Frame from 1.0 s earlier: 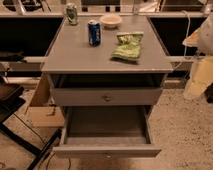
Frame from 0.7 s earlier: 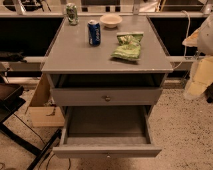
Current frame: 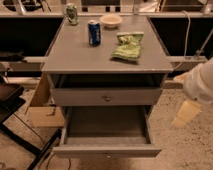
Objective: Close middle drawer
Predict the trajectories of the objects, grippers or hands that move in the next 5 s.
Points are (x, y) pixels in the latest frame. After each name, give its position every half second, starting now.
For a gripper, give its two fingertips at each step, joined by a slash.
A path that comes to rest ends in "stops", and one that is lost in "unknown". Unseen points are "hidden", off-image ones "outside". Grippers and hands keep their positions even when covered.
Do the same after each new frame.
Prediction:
gray drawer with round knob: (108, 132) (108, 132) (108, 132) (108, 132) (108, 132) (108, 132) (108, 132) (108, 131) (108, 129) (107, 126) (107, 123)
robot gripper: (174, 79)/(174, 127) (170, 112)/(166, 155) (166, 124)/(160, 163) (162, 131)/(155, 165) (154, 144)/(150, 165) (145, 156)/(145, 164) (138, 159)/(137, 164) (132, 158)/(132, 162) (130, 155)/(130, 158) (130, 146)/(130, 149) (130, 138)/(130, 140)

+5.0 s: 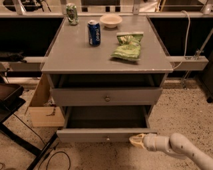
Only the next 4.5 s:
gray drawer with round knob: (107, 123) (107, 121) (107, 119) (107, 117) (107, 117) (107, 117) (107, 116) (107, 114) stops
robot gripper: (130, 138)/(130, 140) (130, 133)/(130, 136) (129, 128)/(130, 131) (129, 125)/(129, 129) (130, 124)/(128, 131) (130, 123)/(127, 133) (132, 121)/(127, 134) (134, 118)/(127, 135) (130, 123)/(127, 131) (135, 132)/(134, 135)

